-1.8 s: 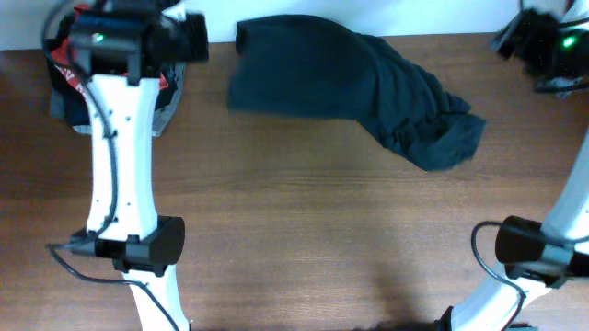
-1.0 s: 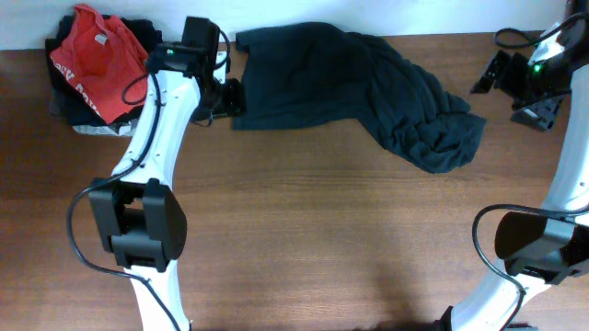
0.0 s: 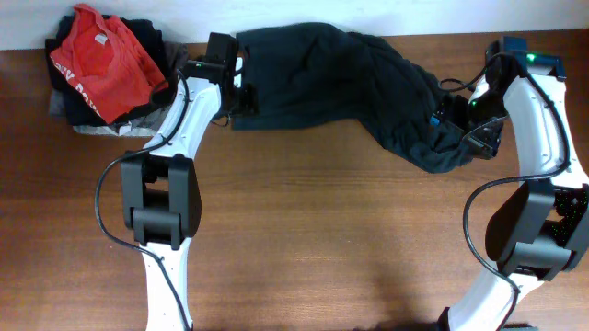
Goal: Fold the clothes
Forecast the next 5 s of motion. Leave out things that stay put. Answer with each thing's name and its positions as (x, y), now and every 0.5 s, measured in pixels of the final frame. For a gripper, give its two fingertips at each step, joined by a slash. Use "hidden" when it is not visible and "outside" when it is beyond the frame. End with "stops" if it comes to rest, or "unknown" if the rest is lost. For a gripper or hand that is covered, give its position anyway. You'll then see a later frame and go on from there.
dark green t-shirt: (354, 90) (354, 90) (354, 90) (354, 90) (354, 90) (354, 90) (354, 90) (355, 95) (348, 109) (339, 126) (339, 129)
robot's left gripper: (227, 108)/(253, 105) (233, 118)/(258, 116) (231, 118)/(256, 118) (230, 118)/(255, 117) (230, 118)/(255, 118) (228, 118)/(255, 118) (236, 118)/(249, 118) (239, 126)/(239, 126) (220, 148)/(220, 148) (193, 163)/(193, 163) (198, 164)/(198, 164)
robot's right gripper: (428, 131)/(464, 154) (428, 126)/(464, 148) (424, 139)/(459, 162) (422, 142)/(454, 166) (427, 138)/(454, 162) (432, 142)/(451, 160) (437, 156)/(441, 160) (449, 172)/(449, 172) (476, 196)/(477, 196) (515, 215)/(515, 216) (523, 225)/(524, 225)

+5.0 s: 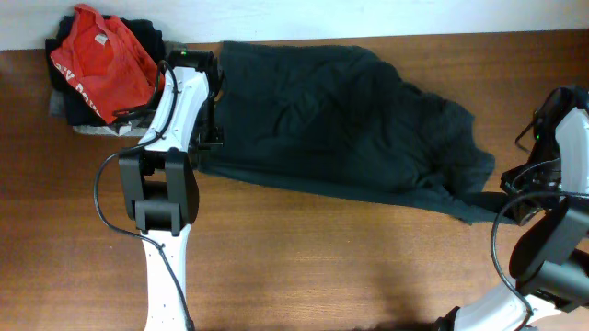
dark green t-shirt: (339, 129) (339, 130) (337, 140) (337, 145) (337, 145) (337, 145) (344, 144) (349, 143) (352, 143) (352, 143) (348, 144)
robot's left gripper: (198, 164)/(198, 164) (192, 146)/(192, 146) (175, 151)/(200, 152) (188, 114)/(223, 110) (229, 97)/(259, 95) (233, 106)/(269, 104) (232, 109)/(270, 107) (232, 108)/(271, 108) (279, 99)/(288, 100) (284, 122)/(284, 122) (260, 128)/(260, 128)
robot's right gripper: (523, 225)/(524, 225) (544, 223)/(544, 223) (531, 198)/(573, 240) (518, 149)/(525, 156) (449, 137)/(449, 137) (450, 135)/(450, 135) (463, 136)/(465, 137) (488, 124)/(505, 134) (496, 92)/(516, 106) (473, 112)/(483, 119) (466, 112)/(475, 118)

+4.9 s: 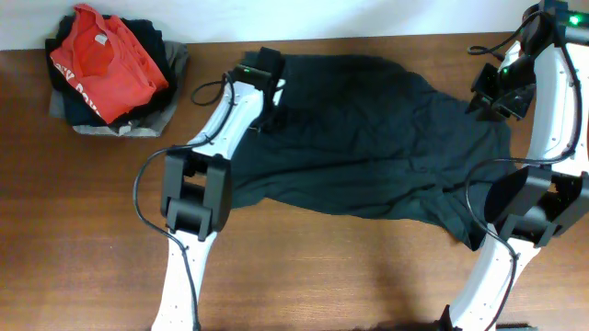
dark green t-shirt: (352, 143) (328, 148) (313, 152) stops
robot's left gripper: (268, 127)/(268, 127) (231, 131)/(231, 131) (196, 149)/(197, 149) (171, 124)/(201, 120) (169, 121)/(212, 116) (174, 119)/(217, 113) (175, 118)/(218, 112) stops
robot's right gripper: (466, 112)/(475, 118) (468, 113)/(474, 117) (442, 108)/(469, 120) (427, 104)/(470, 123) (435, 142)/(485, 161) (392, 186)/(437, 198) (385, 184)/(420, 194) (380, 189)/(413, 196) (387, 192)/(400, 195) (399, 188)/(399, 188) (389, 156)/(389, 156)

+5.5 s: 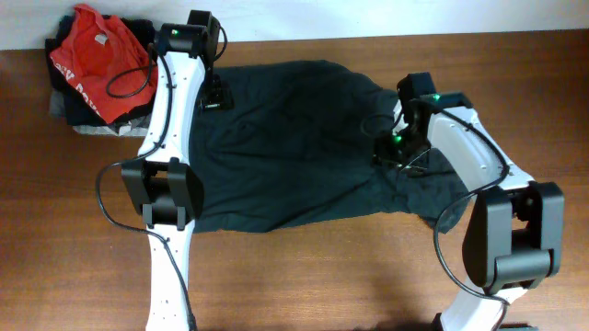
robot's left gripper: (176, 114)/(218, 108) (181, 116)/(222, 109) (183, 116)/(224, 108) (183, 116)/(224, 108) (183, 116)/(224, 108) (183, 115)/(224, 108) (183, 114)/(225, 106) (183, 118)/(225, 111) (232, 125)/(235, 125) (270, 149)/(270, 149) (284, 165)/(284, 165)
robot's right gripper: (375, 164)/(398, 170) (441, 163)/(480, 174) (420, 178)/(456, 188) (417, 183)/(452, 193) (429, 190)/(438, 192) (438, 182)/(438, 182) (430, 156)/(467, 165) (429, 183)/(470, 196) (442, 186)/(444, 187) (437, 197)/(437, 197) (438, 187)/(438, 187)

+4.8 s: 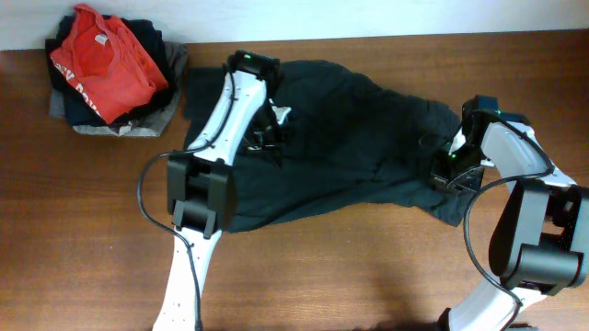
robot's left gripper: (282, 165)/(282, 165) (270, 154)/(270, 154) (243, 182)/(243, 182) (236, 198)/(236, 198) (236, 210)/(237, 210) (222, 211)/(224, 210) (206, 211)/(208, 211) (178, 205)/(178, 205) (151, 197)/(154, 196) (163, 220)/(197, 202) (180, 242)/(209, 220)
robot's right gripper: (437, 189)/(437, 189) (438, 187)/(438, 187) (438, 185)/(438, 185) (440, 190)/(441, 190) (448, 192)/(450, 193) (445, 198)/(447, 199) (461, 194)/(461, 194) (472, 187)/(473, 187) (461, 172)/(490, 186) (441, 158)/(478, 180) (441, 158)/(477, 179)

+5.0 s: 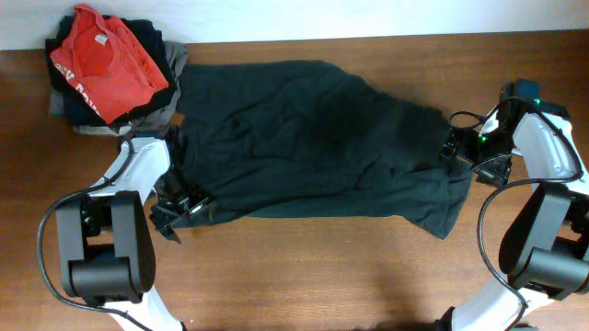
robot's left gripper: (180, 242)/(209, 220) (163, 241)/(190, 217) (164, 233)/(187, 212) (175, 225)/(183, 218) (178, 220)/(178, 220) (171, 194)/(171, 194) (163, 175)/(172, 166) (161, 207)/(179, 188) (160, 197)/(178, 174) (171, 210)/(186, 186) (172, 188)/(179, 174)

